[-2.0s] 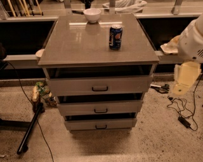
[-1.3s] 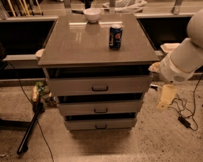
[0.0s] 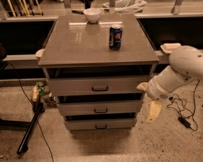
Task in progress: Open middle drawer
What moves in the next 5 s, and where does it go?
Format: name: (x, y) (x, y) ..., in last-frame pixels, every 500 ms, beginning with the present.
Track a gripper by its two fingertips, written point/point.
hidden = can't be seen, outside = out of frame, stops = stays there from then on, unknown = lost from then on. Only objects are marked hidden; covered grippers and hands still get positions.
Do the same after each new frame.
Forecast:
robot gripper: (137, 88)/(149, 122) (130, 95)/(143, 128) (126, 101)/(140, 132) (124, 104)/(137, 134) (123, 103)/(136, 132) (123, 102)/(134, 130) (125, 101)/(134, 129) (127, 99)/(135, 127) (126, 98)/(133, 126) (125, 97)/(130, 124) (123, 98)/(128, 124)

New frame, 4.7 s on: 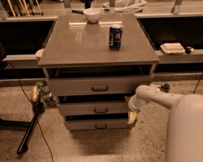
gray drawer with black handle: (100, 100) (100, 100) (100, 100) (100, 102) (100, 104) (100, 106) stops
robot gripper: (124, 97)/(129, 123) (122, 98)/(127, 124) (121, 100)/(125, 122) (121, 102)/(124, 118) (121, 107)/(123, 113) (121, 108)/(123, 114) (121, 107)/(124, 118) (120, 105)/(126, 122) (119, 103)/(127, 127) (118, 105)/(127, 129) (118, 106)/(126, 131)

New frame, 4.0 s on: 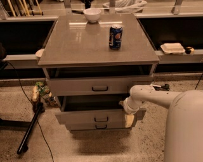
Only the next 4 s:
gray drawer with black handle: (100, 106) (100, 106) (100, 106) (100, 108) (101, 113) (101, 116) stops
robot gripper: (119, 103)/(127, 127) (118, 105)/(127, 129) (118, 106)/(126, 131) (118, 110)/(125, 132) (120, 119)/(125, 131) (121, 124)/(125, 131) (121, 124)/(125, 131) (121, 124)/(125, 131) (121, 120)/(125, 131)

